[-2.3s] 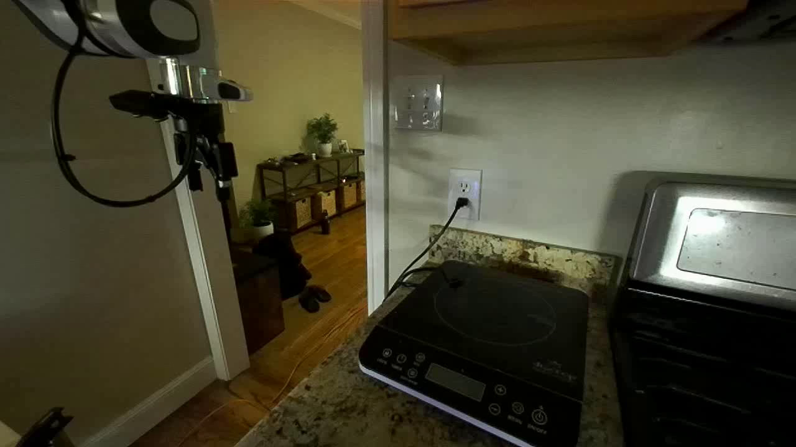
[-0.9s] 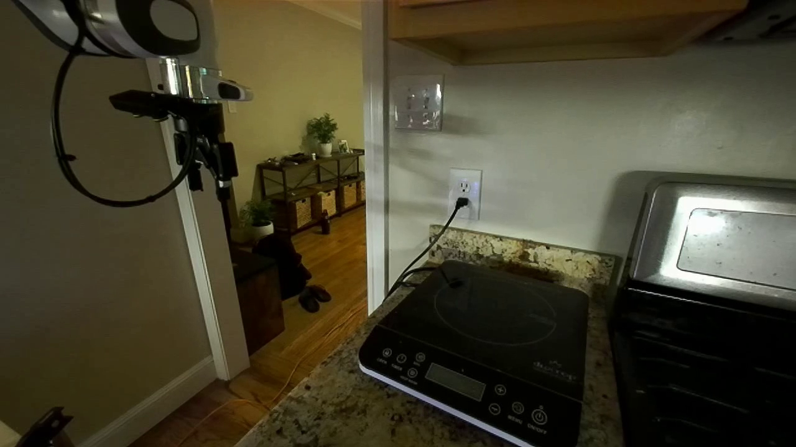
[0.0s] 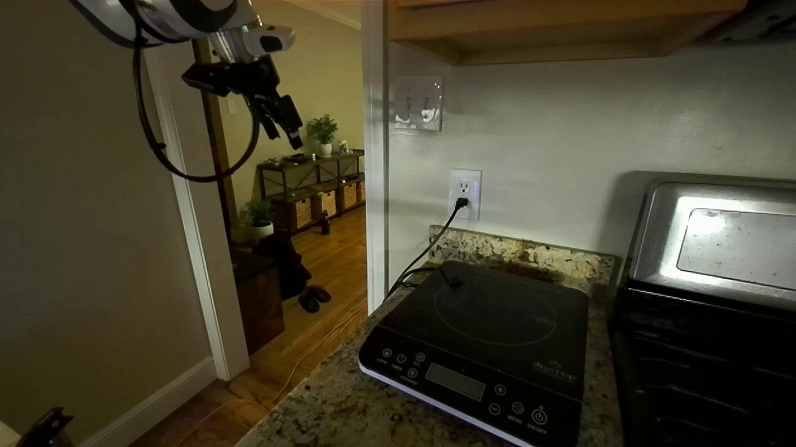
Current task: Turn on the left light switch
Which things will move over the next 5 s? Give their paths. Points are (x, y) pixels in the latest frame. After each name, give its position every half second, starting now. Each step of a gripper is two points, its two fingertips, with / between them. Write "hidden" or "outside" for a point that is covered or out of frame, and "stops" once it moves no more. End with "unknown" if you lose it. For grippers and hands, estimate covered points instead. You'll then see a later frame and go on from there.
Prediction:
gripper: (297, 146)/(275, 137) (314, 144)/(295, 133) (330, 136)/(313, 122) (362, 119)/(346, 103) (363, 117)/(348, 101) (364, 120)/(352, 101) (382, 122)/(372, 100) (393, 118)/(384, 93) (392, 111)/(383, 84) stops

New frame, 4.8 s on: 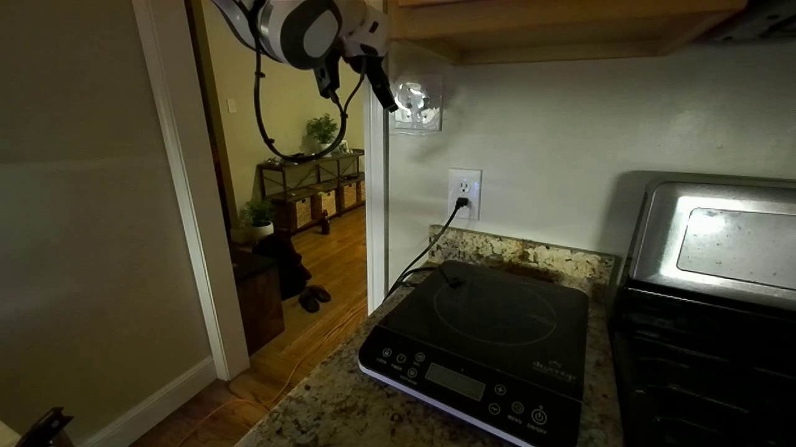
gripper: (395, 109)/(385, 81) (394, 103)/(383, 74) (395, 107)/(384, 79) (401, 111)/(390, 82) (404, 111)/(392, 82) (407, 109)/(393, 80) (409, 101)/(394, 71) (396, 100)/(382, 68) (358, 131)/(345, 103) (332, 169)/(321, 147) (312, 184)/(302, 166)

